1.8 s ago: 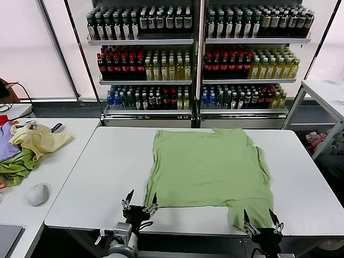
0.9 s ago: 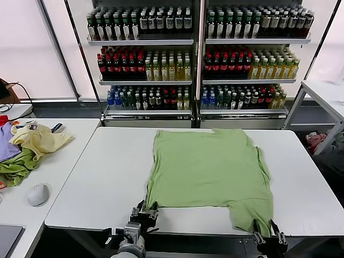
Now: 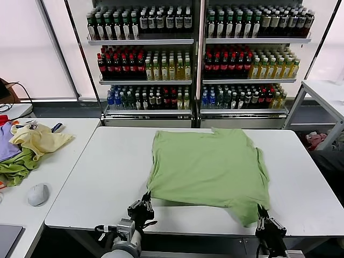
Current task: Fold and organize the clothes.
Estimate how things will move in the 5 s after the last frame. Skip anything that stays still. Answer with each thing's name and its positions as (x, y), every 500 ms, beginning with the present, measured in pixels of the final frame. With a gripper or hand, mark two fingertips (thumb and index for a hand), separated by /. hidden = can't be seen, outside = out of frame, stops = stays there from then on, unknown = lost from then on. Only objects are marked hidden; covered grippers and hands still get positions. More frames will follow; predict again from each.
light green T-shirt: (211, 170) (209, 161) (208, 157) (207, 157) (207, 157) (207, 157) (207, 157) (206, 159) (204, 173) (202, 184) (202, 184)
robot's left gripper: (148, 195)/(150, 195) (149, 179)/(150, 179) (152, 166)/(153, 166) (153, 162)/(156, 163) (142, 162)/(157, 166) (143, 169)/(160, 173) (150, 173)/(156, 174) (151, 176)/(153, 176) (145, 188)/(147, 188) (131, 202)/(138, 203) (122, 182)/(141, 185)
robot's right gripper: (264, 202)/(261, 202) (267, 178)/(265, 179) (262, 159)/(260, 159) (251, 155)/(244, 156) (270, 159)/(250, 161) (278, 173)/(258, 173) (266, 180)/(260, 180) (263, 184)/(261, 184) (265, 199)/(263, 199) (276, 198)/(263, 198) (274, 169)/(251, 170)

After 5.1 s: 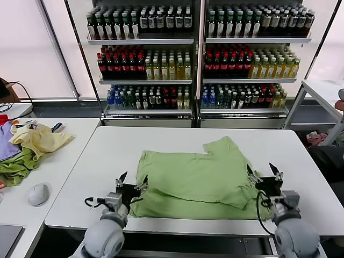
light green T-shirt: (202, 184) (202, 184) (200, 184) (198, 182) (197, 181) (197, 182) (196, 187) (196, 193) (196, 193) (193, 193) (174, 191)
human hand: (343, 90)/(335, 105) (341, 90)/(324, 106) (334, 95)/(322, 112) (333, 98)/(321, 117) (342, 90)/(333, 107) outside outside outside (343, 119)/(335, 135) (338, 119)/(326, 138) (331, 97)/(316, 119)
robot's left gripper: (124, 177)/(145, 180) (136, 156)/(155, 159) (139, 153)/(155, 155) (145, 157)/(151, 158) (147, 159)/(148, 159) (145, 154)/(146, 154) (142, 164)/(143, 164) (140, 176)/(146, 176) (127, 177)/(144, 179) (129, 188)/(138, 188) (124, 186)/(126, 186)
robot's right gripper: (270, 163)/(247, 165) (251, 146)/(233, 147) (242, 141)/(226, 141) (232, 145)/(226, 145) (230, 144)/(229, 144) (237, 139)/(235, 139) (247, 156)/(246, 156) (253, 176)/(247, 176) (261, 184)/(242, 183) (263, 184)/(241, 184) (262, 178)/(240, 178)

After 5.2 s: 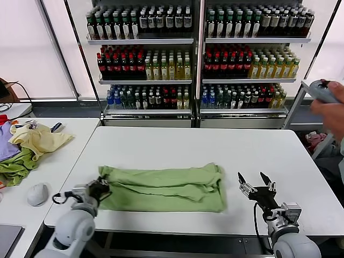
light green T-shirt: (163, 189) (159, 187) (166, 187) (175, 187) (175, 188) (175, 188) (174, 187) (170, 187) (140, 180) (139, 174) (138, 169)
human hand: (328, 84)/(311, 107) outside outside outside outside (342, 114)/(332, 130) (343, 123)/(334, 138) (339, 111)/(331, 128) (333, 68)/(316, 91) outside outside
robot's left gripper: (110, 180)/(112, 180) (99, 159)/(101, 159) (148, 160)/(149, 159) (184, 166)/(186, 165) (188, 169)/(199, 163) (147, 175)/(165, 171) (135, 183)/(152, 182) (141, 184)/(146, 184) (123, 170)/(124, 170) (92, 144)/(93, 143) (137, 151)/(139, 150)
robot's right gripper: (262, 175)/(240, 175) (261, 175)/(239, 175) (260, 173)/(239, 174) (258, 172)/(236, 172) (255, 169)/(234, 170) (254, 169)/(233, 170) (255, 169)/(233, 170) (255, 168)/(233, 169) (254, 166)/(233, 167) (251, 165)/(230, 166) (251, 164)/(230, 164)

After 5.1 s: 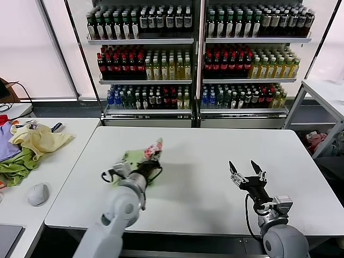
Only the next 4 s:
light green T-shirt: (138, 168) (162, 172) (177, 175) (177, 175) (177, 175) (185, 173) (209, 169) stops
robot's left gripper: (148, 152)/(149, 152) (190, 156)/(194, 156) (198, 155)/(214, 153) (158, 152)/(179, 153) (136, 157)/(157, 159) (129, 161)/(151, 162) (130, 163)/(152, 164) (133, 165)/(156, 167) (136, 167)/(159, 169)
robot's right gripper: (252, 163)/(231, 164) (253, 161)/(232, 162) (249, 160)/(228, 160) (228, 167)/(209, 167) (213, 172)/(199, 172) (214, 167)/(211, 167) (238, 154)/(237, 154) (258, 153)/(245, 154) (272, 168)/(248, 169)

